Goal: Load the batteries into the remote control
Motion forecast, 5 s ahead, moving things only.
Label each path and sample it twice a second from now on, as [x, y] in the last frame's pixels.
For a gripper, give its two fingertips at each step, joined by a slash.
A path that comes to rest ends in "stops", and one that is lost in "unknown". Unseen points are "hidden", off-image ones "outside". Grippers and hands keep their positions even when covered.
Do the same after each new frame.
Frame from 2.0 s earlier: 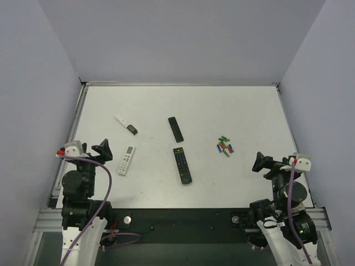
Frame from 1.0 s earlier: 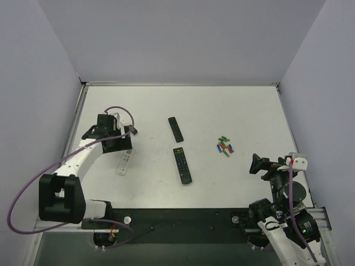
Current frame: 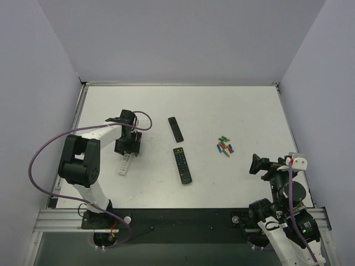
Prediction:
white remote control: [126, 161] [136, 161] [149, 157] [163, 145] [166, 142] [167, 143] [167, 147] [167, 148] [167, 148] [164, 147] [164, 148]
robot's left gripper: [123, 154]/[136, 155] [130, 156]/[138, 156] [149, 148]/[155, 148] [161, 135]/[163, 135] [165, 133]/[166, 134] [163, 135]/[165, 137] [163, 143]/[173, 143] [163, 144]/[172, 142] [167, 140]/[171, 139] [162, 139]/[165, 138] [163, 141]/[166, 141]
robot's right gripper: [254, 154]/[279, 157] [251, 156]/[276, 156] [224, 154]/[242, 148] [186, 158]/[195, 151] [168, 159]/[173, 153] [169, 160]/[171, 156] [170, 162]/[175, 156] [173, 159]/[179, 153] [173, 158]/[179, 153] [169, 161]/[184, 147] [174, 177]/[182, 152]

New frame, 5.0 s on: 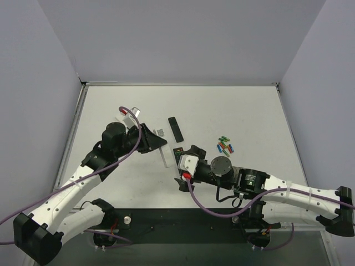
robot's left gripper: [163, 142]/[166, 141] [164, 145]/[166, 144] [165, 146]/[167, 145] [164, 146]/[167, 145] [163, 145]/[166, 143] [162, 143]/[165, 142] [162, 144]/[165, 142] [162, 145]/[165, 144] [163, 146]/[165, 145] [161, 147]/[164, 145] [161, 149]/[163, 147]
robot's right gripper: [175, 178]/[182, 152] [171, 182]/[173, 156] [166, 178]/[166, 156] [166, 171]/[167, 157] [166, 171]/[166, 161] [165, 173]/[167, 154] [164, 172]/[165, 153] [165, 171]/[165, 152] [165, 170]/[165, 154] [165, 170]/[164, 157] [165, 173]/[165, 159]

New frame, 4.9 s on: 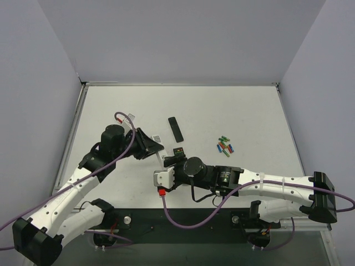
white remote control: [161, 154] [162, 153] [160, 151] [159, 150] [157, 149] [156, 148] [155, 148] [151, 146] [146, 145] [147, 151] [148, 154]
robot's left gripper: [161, 149]/[163, 147] [161, 148]/[163, 146] [159, 146]/[161, 144] [157, 145]/[159, 143] [155, 143]/[157, 141] [155, 143]/[156, 141] [153, 142]/[155, 140] [149, 140]/[151, 138] [142, 141]/[144, 139] [144, 146]/[147, 145] [145, 148]/[148, 147]
robot's right gripper: [165, 172]/[164, 159] [165, 177]/[165, 156] [167, 177]/[171, 153] [170, 168]/[183, 153] [166, 170]/[178, 160] [166, 167]/[174, 161] [166, 166]/[171, 162] [167, 166]/[171, 163] [185, 162]/[190, 159] [208, 169]/[213, 168] [207, 175]/[212, 173]

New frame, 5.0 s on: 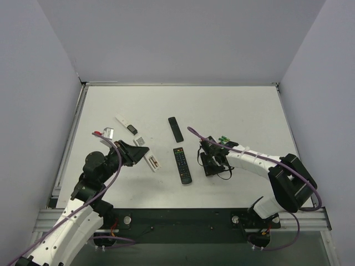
white remote control: [148, 154] [150, 157] [150, 157] [151, 154] [151, 153] [152, 153] [153, 153] [154, 154] [156, 154] stops
green battery: hidden hidden [226, 154] [226, 154] [226, 154] [225, 154] [224, 155] [219, 154] [202, 149] [186, 147] [173, 153]
robot's left gripper: [145, 148]/[148, 147] [149, 150]/[151, 150] [150, 151]/[152, 151] [152, 142]/[155, 143] [151, 147]/[154, 147] [152, 147]/[154, 147] [152, 146]/[154, 147] [154, 148]/[156, 148] [155, 150]/[157, 149] [159, 147]/[160, 147] [157, 145]/[158, 145]
robot's right gripper: [207, 175]/[212, 173] [198, 176]/[217, 171] [219, 153]/[235, 155] [224, 149]/[231, 150] [224, 149]/[228, 149] [224, 152]/[227, 152] [223, 154]/[226, 154] [221, 156]/[223, 156] [210, 148]/[213, 148] [180, 147]/[182, 146] [166, 153]/[168, 152]

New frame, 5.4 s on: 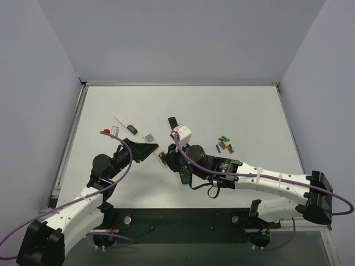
robot's right gripper: [162, 156]/[164, 155] [160, 156]/[161, 155] [159, 157]/[161, 155] [159, 158]/[161, 156] [158, 160]/[160, 158] [157, 160]/[159, 158] [158, 160]/[159, 158] [161, 160]/[163, 158] [159, 162]/[160, 161] stops

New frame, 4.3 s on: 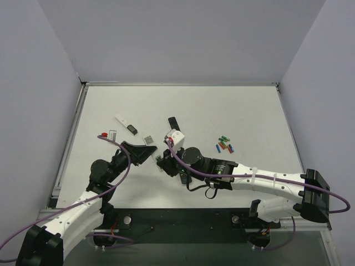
robot's right gripper: [157, 163]/[159, 161] [157, 163]/[160, 160] [158, 163]/[161, 160] [160, 162]/[162, 161] [161, 163]/[163, 160] [160, 160]/[163, 158] [160, 158]/[162, 157] [161, 156]/[163, 155] [161, 157]/[163, 155] stops

